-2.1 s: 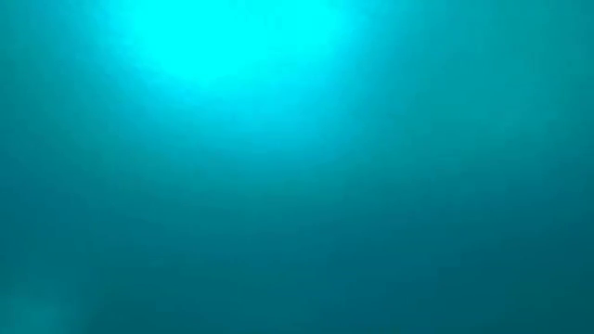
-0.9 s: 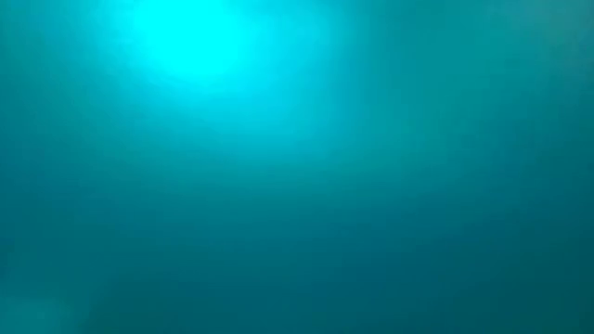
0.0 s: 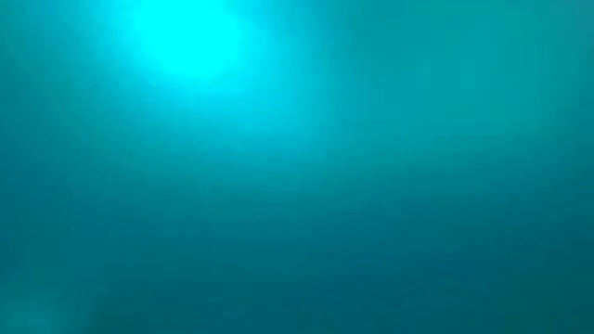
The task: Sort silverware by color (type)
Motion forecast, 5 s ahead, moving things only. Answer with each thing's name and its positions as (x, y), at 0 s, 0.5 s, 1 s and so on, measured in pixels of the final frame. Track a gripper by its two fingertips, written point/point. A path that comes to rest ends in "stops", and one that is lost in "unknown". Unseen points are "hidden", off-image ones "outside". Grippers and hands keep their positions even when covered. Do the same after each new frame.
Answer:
robot's right gripper: (345, 145)/(344, 154) (380, 166)/(376, 170) (388, 171)/(386, 174) (443, 202)/(442, 206) (475, 230)/(475, 231) (480, 240)/(479, 239) (484, 249)/(483, 246) (492, 261)/(491, 258) (460, 236)/(460, 235) (475, 247)/(473, 246) (452, 237)/(452, 234)

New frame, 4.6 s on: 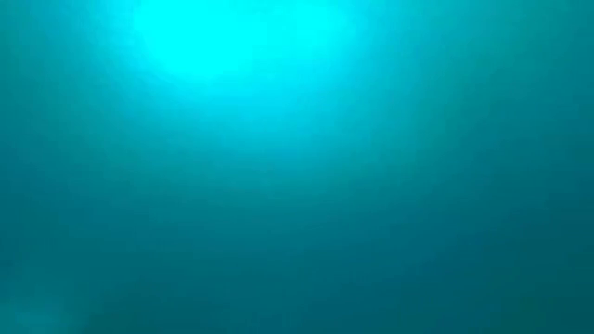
robot's right gripper: (472, 246)/(471, 244) (453, 237)/(453, 234) (490, 235)/(487, 234) (484, 244)/(481, 241) (486, 264)/(485, 263) (432, 227)/(432, 227) (333, 143)/(333, 143) (304, 162)/(304, 161) (299, 169)/(301, 168) (297, 171)/(300, 173) (292, 190)/(299, 190)

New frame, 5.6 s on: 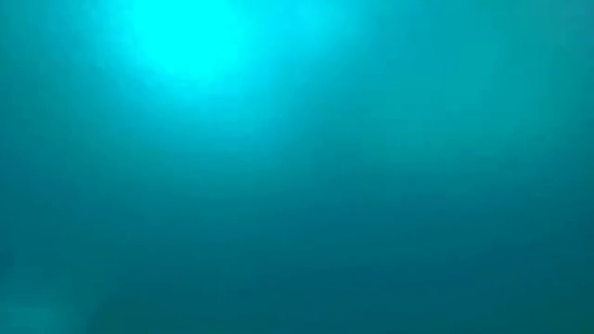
robot's left gripper: (150, 66)/(150, 66) (150, 66)/(150, 66) (150, 66)/(150, 66) (150, 66)/(150, 66) (150, 66)/(150, 66) (150, 66)/(150, 66) (150, 66)/(150, 66) (152, 38)/(152, 38) (150, 8)/(150, 8) (172, 66)/(172, 66) (180, 118)/(180, 118)
robot's right gripper: (294, 213)/(301, 212) (293, 236)/(299, 234) (296, 225)/(297, 225) (314, 88)/(314, 89) (390, 26)/(383, 37) (414, 35)/(390, 75) (398, 132)/(388, 146) (375, 99)/(369, 111) (349, 105)/(349, 114) (337, 121)/(339, 127) (337, 141)/(340, 143)

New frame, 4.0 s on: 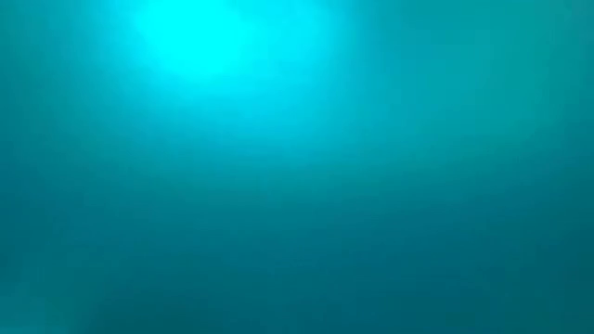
robot's left gripper: (147, 0)/(147, 0) (171, 62)/(171, 62) (180, 115)/(180, 115) (181, 146)/(181, 146) (175, 185)/(175, 185) (192, 199)/(190, 201) (191, 213)/(188, 216) (182, 211)/(180, 212) (196, 168)/(194, 168) (173, 138)/(168, 134) (193, 89)/(190, 84)
robot's right gripper: (351, 104)/(350, 113) (338, 120)/(339, 125) (336, 139)/(339, 142) (345, 153)/(347, 155) (345, 154)/(346, 155) (351, 157)/(352, 158) (353, 159)/(353, 159) (361, 169)/(361, 170) (361, 170)/(361, 170) (356, 168)/(357, 169) (356, 168)/(357, 169)

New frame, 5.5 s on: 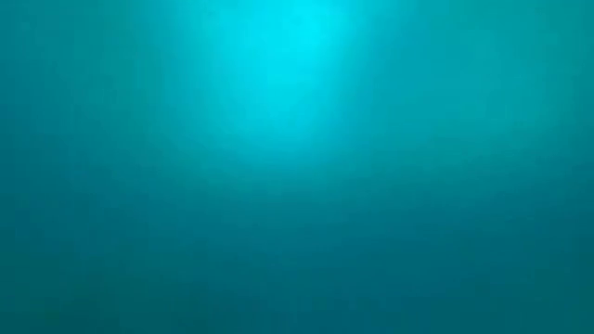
robot's left gripper: (148, 124)/(144, 117) (124, 189)/(119, 186) (122, 221)/(111, 220) (136, 218)/(116, 221) (162, 191)/(148, 194) (129, 112)/(119, 102) outside outside outside outside outside
robot's right gripper: (359, 173)/(359, 173) (375, 192)/(374, 191) (379, 197)/(378, 196) (372, 188)/(372, 188) stops

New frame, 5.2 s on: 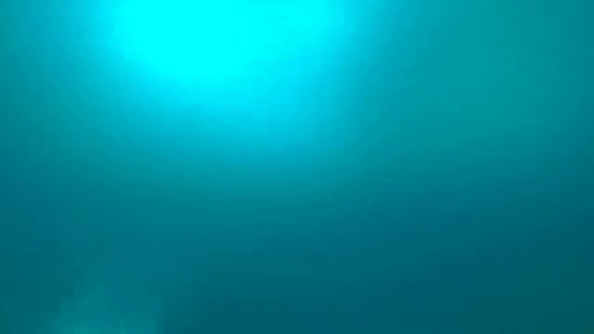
robot's left gripper: outside outside outside outside outside outside outside outside outside (65, 102)/(58, 100) (96, 149)/(93, 149)
robot's right gripper: (372, 188)/(371, 187) (371, 187)/(371, 187) (370, 187)/(370, 187) (365, 185)/(366, 185) (363, 184)/(363, 184) (362, 184)/(363, 184) (362, 184)/(362, 184) (359, 183)/(360, 182) (357, 182)/(358, 182) stops

